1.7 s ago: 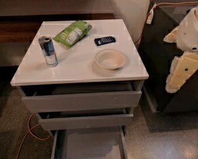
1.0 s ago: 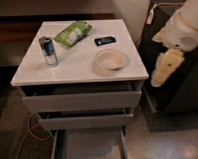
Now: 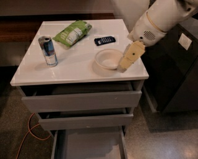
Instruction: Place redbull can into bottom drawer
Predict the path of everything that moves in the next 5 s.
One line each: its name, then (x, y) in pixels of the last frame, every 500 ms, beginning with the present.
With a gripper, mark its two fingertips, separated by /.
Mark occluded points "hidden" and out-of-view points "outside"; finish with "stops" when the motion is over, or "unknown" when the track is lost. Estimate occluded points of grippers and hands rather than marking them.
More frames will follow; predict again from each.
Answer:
robot gripper: (121, 71)/(128, 37) (105, 69)/(115, 37) (96, 64)/(105, 34) (90, 59)/(99, 30) (86, 56)/(96, 29) (79, 52)/(89, 26) (71, 49)/(82, 25) (62, 48)/(74, 26) (55, 48)/(68, 27) (49, 49)/(62, 29) (43, 49)/(57, 31)

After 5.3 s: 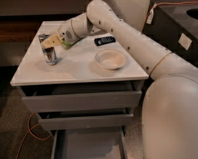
Red Bull can: (48, 50) (50, 45) (51, 38) (53, 35) (52, 35) (52, 36) (54, 38) (63, 53) (72, 68) (80, 78) (86, 81)
robot gripper: (42, 45)/(46, 38) (43, 41)/(47, 34) (45, 34)/(49, 26) (47, 31)/(51, 22) (47, 30)/(52, 22) (47, 31)/(52, 23) (49, 34)/(53, 25) (59, 50)/(63, 41) (69, 66)/(72, 56) (78, 78)/(81, 67) (84, 82)/(87, 70)

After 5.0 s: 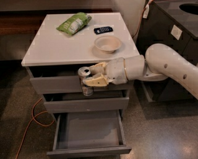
Red Bull can: (86, 81) (97, 89) (105, 95) (110, 102) (111, 105) (110, 109) (109, 114) (108, 120) (107, 125) (108, 130) (109, 134)
robot gripper: (84, 82)/(87, 70) (95, 90)/(98, 78) (105, 97)/(107, 86) (109, 104)/(111, 94) (111, 107)/(113, 97) (109, 110)/(111, 101) (108, 117)/(110, 107) (108, 122)/(109, 113) (107, 128)/(108, 118) (109, 132)/(109, 123) (109, 136)/(110, 127)

